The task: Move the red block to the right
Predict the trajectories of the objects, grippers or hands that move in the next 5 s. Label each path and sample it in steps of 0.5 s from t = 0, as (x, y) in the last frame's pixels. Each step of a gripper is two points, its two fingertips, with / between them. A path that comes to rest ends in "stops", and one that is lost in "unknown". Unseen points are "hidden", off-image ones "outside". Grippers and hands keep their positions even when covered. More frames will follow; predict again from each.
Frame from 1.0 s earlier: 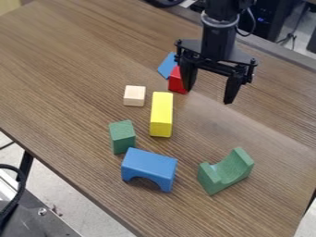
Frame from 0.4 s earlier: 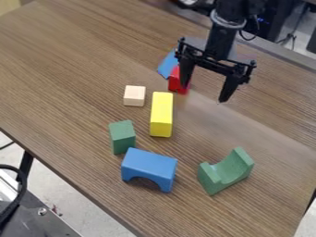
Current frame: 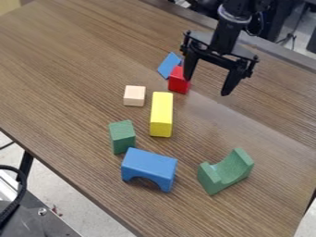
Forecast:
red cube block: (180, 80) (180, 80) (180, 80) (180, 80) (180, 80) (180, 80) (194, 82) (226, 89) (240, 108) (244, 117) (244, 119)
black robot gripper: (187, 80)/(224, 95) (173, 74)/(210, 86) (158, 69)/(195, 78) (156, 69)/(193, 77) (162, 75)/(195, 83) (166, 80)/(194, 86) (181, 81)/(206, 87) (212, 86)/(238, 96) (226, 104)/(251, 115) (228, 111)/(256, 124) (215, 106)/(252, 122)

